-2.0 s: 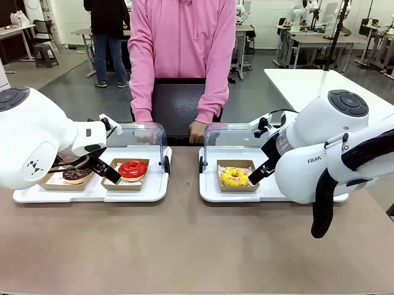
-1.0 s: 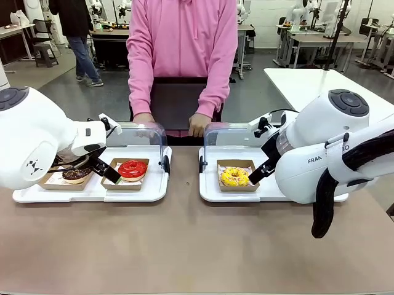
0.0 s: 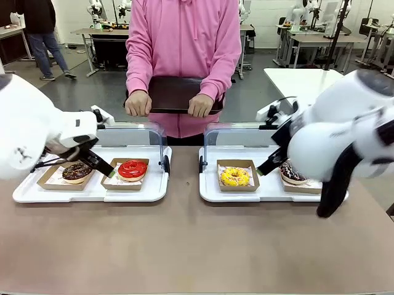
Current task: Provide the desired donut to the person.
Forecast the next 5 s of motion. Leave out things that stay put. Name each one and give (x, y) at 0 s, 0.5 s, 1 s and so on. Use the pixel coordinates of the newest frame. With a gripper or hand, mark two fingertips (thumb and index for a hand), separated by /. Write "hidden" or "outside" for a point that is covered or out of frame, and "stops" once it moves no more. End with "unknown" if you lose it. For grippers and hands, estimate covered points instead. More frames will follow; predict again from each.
hand on the left: (151, 108)/(147, 115) (151, 108)/(147, 116) (151, 109)/(148, 116) (151, 113)/(148, 120) (148, 116)/(146, 122) (147, 115)/(143, 121) (147, 113)/(143, 121) (159, 108)/(155, 116) (158, 108)/(154, 115) stops
hand on the right: (190, 107)/(190, 114) (190, 107)/(190, 114) (190, 107)/(191, 114) (190, 86)/(191, 95) (200, 23)/(203, 30) (203, 10)/(206, 17) (203, 10)/(206, 17) (187, 99)/(190, 109) (191, 108)/(197, 114) (191, 106)/(196, 114) (190, 104)/(194, 113)
robot's left gripper: (111, 174)/(92, 161) (59, 161)/(49, 147) (29, 153)/(21, 137) (19, 147)/(11, 130) (15, 139)/(8, 121) (14, 135)/(7, 118) stops
robot's right gripper: (280, 156)/(261, 171) (345, 136)/(341, 155) (353, 133)/(353, 153) (354, 128)/(356, 148) (354, 120)/(356, 141) (355, 118)/(357, 139) stops

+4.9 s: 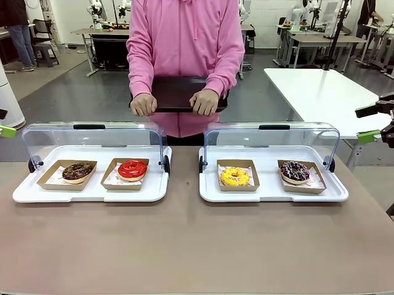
dark serving tray: (179, 95) (179, 95) (179, 96) (184, 95) (207, 91) (224, 88) (228, 89) (217, 89) (199, 89) (189, 89) (187, 90)
hand on the left: (156, 108)/(152, 115) (156, 108)/(152, 115) (156, 108)/(152, 115) (144, 105)/(139, 115) (107, 109)/(92, 119) (84, 112)/(64, 121) (84, 112)/(63, 121) (83, 111)/(64, 121) (82, 112)/(64, 122) (79, 113)/(63, 122) (78, 114)/(63, 122)
hand on the right: (190, 104)/(194, 113) (191, 104)/(195, 114) (190, 106)/(196, 113) (193, 104)/(201, 110) (225, 99)/(230, 106) (248, 94)/(253, 103) (254, 94)/(258, 103) (241, 95)/(246, 104) (220, 97)/(226, 106) (207, 98)/(216, 108) (206, 98)/(214, 108)
robot's left gripper: (14, 134)/(7, 116) (14, 134)/(7, 116) (14, 134)/(7, 116) (14, 134)/(7, 116) (14, 134)/(7, 116) (14, 134)/(7, 116) (24, 143)/(19, 123) (34, 173)/(38, 149) (30, 185)/(45, 161) (39, 189)/(53, 167) (39, 193)/(52, 170)

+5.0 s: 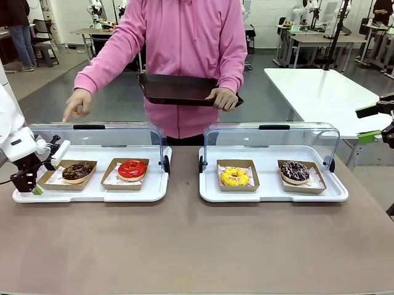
chocolate donut in cardboard box: (68, 175) (68, 175) (68, 175) (68, 175) (66, 175) (59, 162) (31, 155) (24, 148) (17, 141) (12, 136) (12, 136)
dark serving tray: (187, 90) (187, 90) (188, 90) (188, 89) (188, 89) (189, 89) (190, 89) (189, 89) (187, 89) (186, 88) (180, 109)
hand on the left: (78, 114)/(63, 122) (78, 114)/(63, 122) (78, 114)/(63, 122) (79, 113)/(64, 122) (83, 111)/(64, 122) (83, 110)/(65, 122) (87, 108)/(67, 112) (110, 99)/(95, 104) (133, 91)/(123, 95) (144, 85)/(139, 91) (130, 104)/(125, 111)
hand on the right: (206, 98)/(214, 108) (207, 98)/(215, 107) (208, 98)/(216, 107) (208, 98)/(217, 107) (209, 98)/(217, 107) (210, 98)/(219, 107) (212, 97)/(219, 106) (219, 94)/(225, 101) (227, 91)/(231, 97) (233, 86)/(236, 93) (236, 105)/(241, 113)
robot's left gripper: (39, 193)/(52, 170) (46, 190)/(50, 183) (50, 189)/(50, 188) (51, 189)/(51, 189) (49, 185)/(49, 185) (38, 173)/(38, 172) outside/(0, 167) outside stops

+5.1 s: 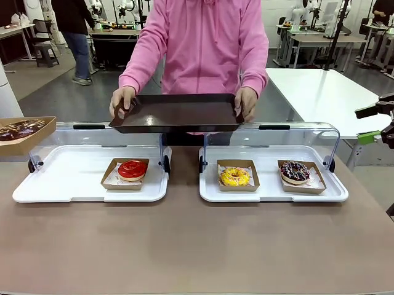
chocolate donut in cardboard box: (12, 136) (12, 136) (15, 129) (75, 81) (114, 83) (143, 100) (156, 108) (157, 112) (159, 111) stops
robot's left gripper: outside outside outside (35, 88)/(35, 87) (116, 85)/(116, 85) (139, 108)/(139, 108) (145, 118)/(145, 117) (145, 119)/(145, 119) (147, 119)/(148, 115) (143, 121)/(146, 108) (141, 121)/(146, 102)

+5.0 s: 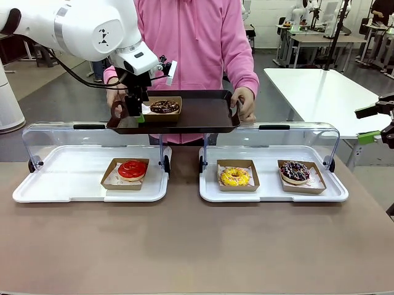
chocolate donut in cardboard box: (159, 109) (166, 95) (168, 94) (169, 93) (169, 93) (170, 93) (179, 93) (183, 92) (184, 90) (185, 93) (195, 91)
dark serving tray: (175, 112) (182, 97) (183, 96) (182, 96) (182, 96) (184, 96) (195, 96) (198, 95) (200, 93) (200, 95) (209, 94)
hand on the left: (124, 106)/(119, 114) (131, 98)/(127, 103) (135, 97)/(129, 102) (135, 96)/(129, 101) (137, 96)/(130, 101) (139, 96)/(131, 101) (148, 95)/(141, 100) (150, 94)/(143, 100) (150, 90)/(143, 97) (130, 65)/(124, 74) (141, 103)/(131, 122)
hand on the right: (232, 106)/(239, 116) (230, 93)/(236, 101) (231, 93)/(236, 101) (231, 93)/(236, 101) (231, 93)/(236, 101) (233, 94)/(238, 100) (243, 94)/(248, 100) (244, 93)/(250, 99) (246, 92)/(251, 97) (246, 92)/(251, 98) (254, 90)/(260, 96)
robot's left gripper: (141, 121)/(146, 102) (141, 122)/(146, 103) (141, 122)/(146, 103) (141, 121)/(146, 103) (95, 118)/(99, 102) (46, 149)/(48, 130) (30, 146)/(31, 128) (30, 137)/(28, 120) (34, 131)/(32, 113) stops

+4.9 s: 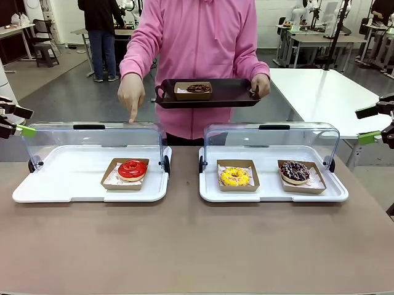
chocolate donut in cardboard box: (193, 91) (201, 92) (193, 92) (187, 93) (182, 94) (178, 95) stops
dark serving tray: (207, 93) (215, 94) (207, 94) (202, 95) (196, 96) (192, 97) stops
hand on the right: (253, 90)/(259, 96) (260, 91)/(265, 97) (251, 90)/(258, 95) (247, 90)/(253, 96) (242, 91)/(247, 97) (238, 92)/(243, 98) stops
robot's left gripper: (34, 133)/(32, 115) (35, 133)/(33, 115) (35, 133)/(33, 115) (46, 139)/(51, 118) (80, 164)/(96, 143) (100, 178)/(112, 160) (100, 186)/(108, 167) (103, 191)/(110, 171) (108, 189)/(112, 176) (109, 189)/(112, 180) (112, 184)/(112, 184)

